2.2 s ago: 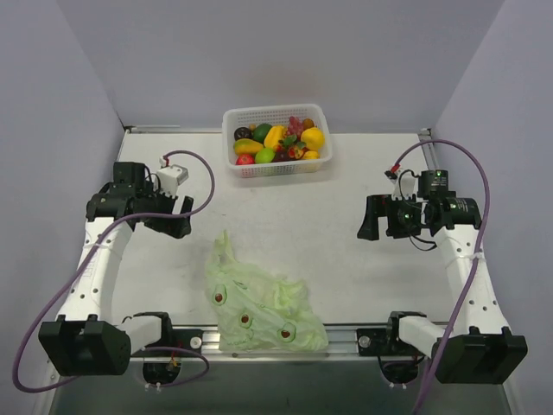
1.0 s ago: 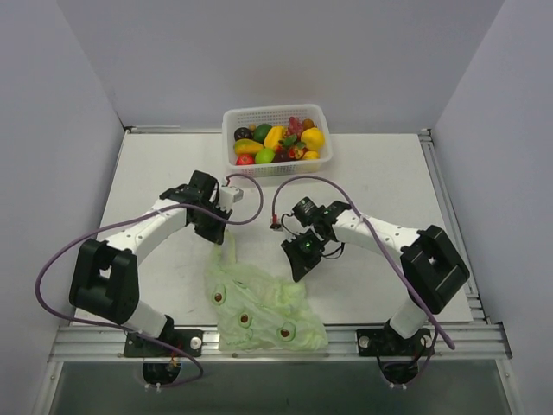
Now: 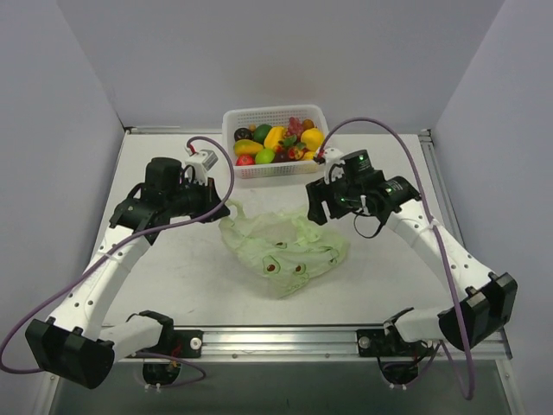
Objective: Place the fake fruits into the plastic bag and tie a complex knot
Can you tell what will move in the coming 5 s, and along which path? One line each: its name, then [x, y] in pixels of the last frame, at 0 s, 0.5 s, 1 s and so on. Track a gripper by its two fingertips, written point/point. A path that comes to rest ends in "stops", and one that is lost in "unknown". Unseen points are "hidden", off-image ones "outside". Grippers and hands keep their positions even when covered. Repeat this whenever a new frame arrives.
light green plastic bag: [283, 247] [279, 227] [280, 184] [295, 169] [289, 227] [295, 232] [298, 230] [321, 198] [355, 187] [361, 186] [346, 193]
white plastic fruit basket: [277, 141] [277, 141] [277, 141] [277, 141] [277, 141] [277, 141] [277, 141] [277, 141] [277, 141] [277, 141] [262, 154]
dark red plum: [282, 156] [282, 156] [282, 156] hidden [282, 156] [282, 156] [282, 156] [282, 156] [282, 156] [282, 156] [269, 170]
large round yellow lemon: [313, 138] [313, 138] [313, 138] hidden [313, 138] [313, 138] [313, 138] hidden [313, 138] [313, 138] [298, 147]
red berry cluster with leaves: [292, 147] [292, 147] [292, 147] hidden [292, 147] [292, 147] [292, 147] [292, 147] [292, 147] [292, 147] [278, 159]
bunch of red grapes: [295, 128] [295, 128] [295, 128] hidden [295, 128] [295, 128] [295, 128] [295, 128] [295, 128] [295, 128] [278, 138]
bright green pear: [265, 156] [265, 156] [265, 156] hidden [265, 156] [265, 156] [265, 156] [265, 156] [265, 156] [265, 156] [253, 171]
yellow bell pepper: [275, 137] [275, 137] [275, 137] hidden [275, 137] [275, 137] [275, 137] [275, 137] [275, 137] [275, 137] [259, 150]
robot's left gripper: [229, 210]/[229, 210] [229, 208]/[229, 208] [190, 142]/[190, 142] [226, 209]/[226, 209] [230, 209]/[230, 209] [232, 207]/[232, 207] [231, 198]/[232, 199] [220, 161]/[238, 169] [242, 140]/[262, 150] [236, 155]/[252, 163] [216, 179]/[229, 186]
robot's right gripper: [309, 216]/[327, 206] [302, 240]/[311, 234] [371, 143]/[373, 142] [347, 220]/[349, 219] [343, 225]/[366, 203] [303, 232]/[314, 197] [309, 220]/[309, 218] [350, 193]/[352, 193] [380, 195]/[382, 196] [378, 196]/[380, 196] [359, 201]/[361, 201]

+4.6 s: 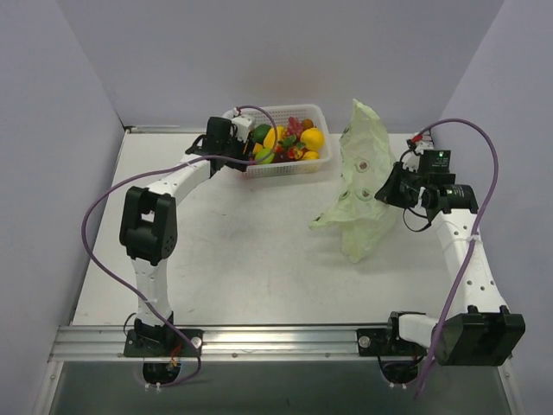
light green plastic bag: [360, 186] [343, 195] [337, 196] [337, 195] [339, 195] [337, 195] [333, 194] [326, 192] [335, 200] stops
white plastic fruit basket: [277, 141] [259, 157] [254, 161] stops
dark red plum: [282, 156] [266, 173] [262, 177] [262, 177] [262, 177] [262, 177] [280, 170] [307, 169] [329, 200] [343, 218] [347, 223]
large round yellow lemon: [313, 138] [295, 149] [290, 152] [290, 152] [290, 152] [290, 153] [290, 153] hidden hidden [290, 153] [290, 153]
red berry cluster with leaves: [292, 147] [275, 161] [270, 165] [270, 165] [271, 167] [271, 167] [270, 167] [270, 168] hidden [270, 168] [270, 168]
bunch of red grapes: [295, 128] [274, 141] [269, 144] [269, 144] [269, 144] [269, 144] hidden hidden [269, 144] stops
bright green pear: [265, 156] [250, 175] [245, 180] [245, 180] [245, 181] [245, 181] [246, 181] [246, 181] hidden [246, 181] [246, 181]
yellow bell pepper: [275, 137] [256, 152] [251, 156] hidden hidden hidden hidden hidden [251, 156] stops
robot's left gripper: [233, 156]/[248, 164] [214, 180]/[228, 188] [238, 153]/[259, 164] [249, 166]/[270, 170] [252, 173]/[271, 176] [258, 175]/[272, 176] [265, 157]/[278, 159] [299, 160]/[310, 164] [324, 187]/[337, 191] [297, 158]/[314, 167] [253, 157]/[274, 163]
robot's right gripper: [377, 196]/[379, 196] [358, 202]/[360, 202] [357, 200]/[359, 200] [355, 201]/[357, 201] [355, 201]/[357, 201] [355, 200]/[357, 200] [352, 199]/[354, 200] [337, 197]/[339, 198] [344, 216]/[346, 217] [346, 218]/[347, 219] [348, 217]/[350, 218]

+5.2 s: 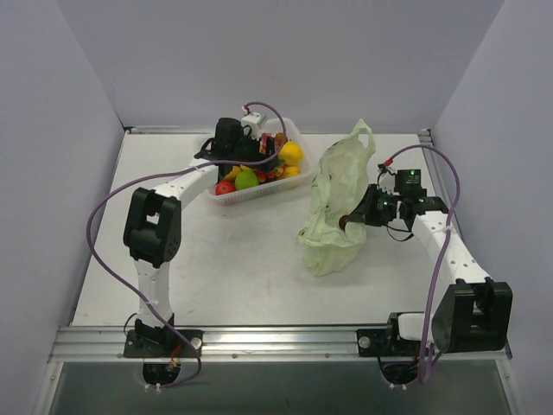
light green plastic bag: [338, 202] [338, 202] [338, 202] [338, 202] [338, 202] [347, 197] stops
dark red plum: [347, 223] [347, 223] [347, 222] [347, 222] [347, 222] [350, 216] [353, 213] stops
large round yellow lemon: [290, 153] [292, 154] [292, 153] [290, 149] [289, 141] [334, 173] [342, 206] [346, 220] stops
red berry cluster with leaves: [270, 168] [270, 168] [270, 168] [270, 168] [270, 168] [270, 168] [270, 168] [270, 168] [270, 168] [270, 168] [278, 153]
robot's left gripper: [260, 155]/[279, 163] [284, 138]/[298, 152] [286, 144]/[298, 160] [285, 145]/[296, 159] [285, 131]/[296, 146] [333, 162]/[340, 179] [335, 176]/[346, 193] [268, 132]/[287, 145] [253, 156]/[273, 164] [267, 164]/[270, 166] [280, 147]/[280, 147]
robot's right gripper: [349, 218]/[351, 218] [349, 218]/[351, 218] [349, 217]/[351, 218] [349, 217]/[351, 218] [349, 217]/[351, 217] [359, 213]/[361, 213] stops

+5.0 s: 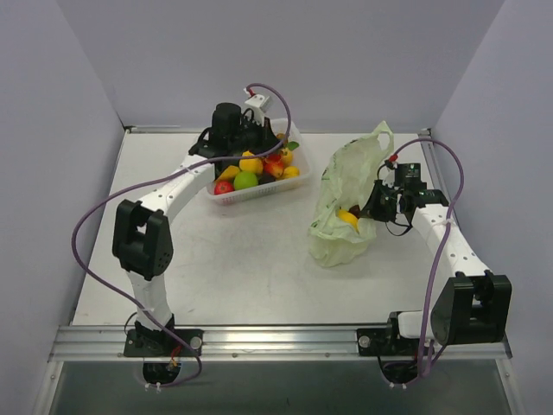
red berry cluster with leaves: [278, 152] [350, 186] hidden hidden hidden hidden hidden hidden hidden hidden hidden
bunch of red grapes: hidden [270, 146] [270, 146] [270, 146] [270, 146] [270, 146] [270, 147] [270, 143] [274, 131] [331, 153] [353, 184]
robot's left gripper: [283, 145]/[283, 145] [354, 178]/[354, 178] [349, 187]/[359, 193] [254, 125]/[276, 136] [245, 150]/[262, 162] [261, 147]/[273, 161] [264, 147]/[277, 161] [268, 146]/[268, 146] [272, 121]/[272, 121] [329, 146]/[329, 147] [359, 184]/[359, 185]

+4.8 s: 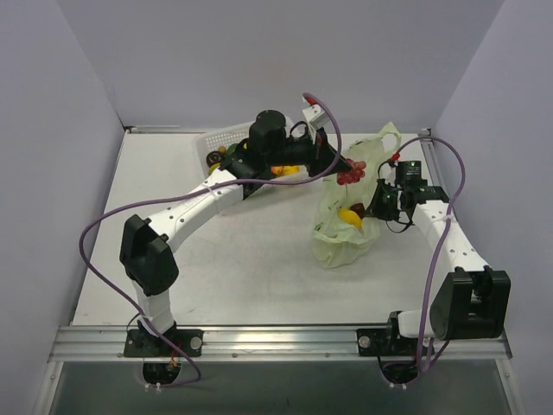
bunch of red grapes: [351, 172] [357, 207] [357, 225] stops
bright green pear: hidden [246, 179] [246, 179] [246, 179] [246, 179] [247, 179] [279, 166] [338, 176] [350, 203] [340, 209] [340, 209]
robot's left gripper: [350, 166]/[350, 166] [352, 187]/[361, 198] [291, 143]/[310, 159] [231, 157]/[255, 162] [230, 177]/[254, 180] [235, 180]/[257, 182] [249, 146]/[271, 150] [338, 177]/[351, 194] [336, 176]/[352, 190] [241, 126]/[264, 137] [241, 153]/[262, 164]

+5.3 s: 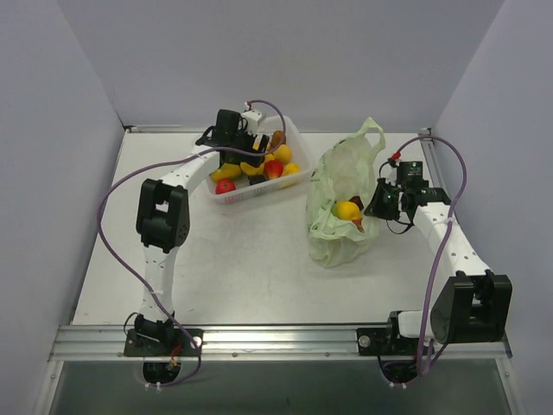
light green plastic bag: [345, 198] [345, 198] [344, 198] [343, 197] [343, 197] [339, 203] [338, 212] [338, 213] [340, 213] [331, 212] [314, 210]
bright green pear: [340, 209] [340, 209] [340, 209] [340, 209] [339, 209] [337, 213] [329, 216] [328, 217] [328, 217] [318, 213] [301, 205]
yellow bell pepper: [254, 162] [254, 162] [279, 168] [336, 178] [348, 202] [347, 220] [334, 230] [331, 232] [332, 232] [327, 228] [318, 220]
robot's left gripper: [243, 150]/[263, 161] [247, 156]/[262, 163] [247, 136]/[263, 143] [318, 153]/[330, 164] [347, 178]/[362, 192] [310, 155]/[324, 171] [262, 194]/[274, 213] [277, 215]/[293, 222] [288, 215]/[304, 214] [282, 188]/[282, 188] [230, 181]/[230, 181]
robot's right gripper: [366, 213]/[368, 214] [366, 213]/[368, 214] [366, 213]/[368, 214] [364, 213]/[366, 214] [366, 214]/[368, 215] [355, 228]/[357, 228] [338, 230]/[353, 230] [378, 188]/[403, 188] [375, 162]/[395, 163] [383, 157]/[385, 157] [390, 173]/[393, 172]

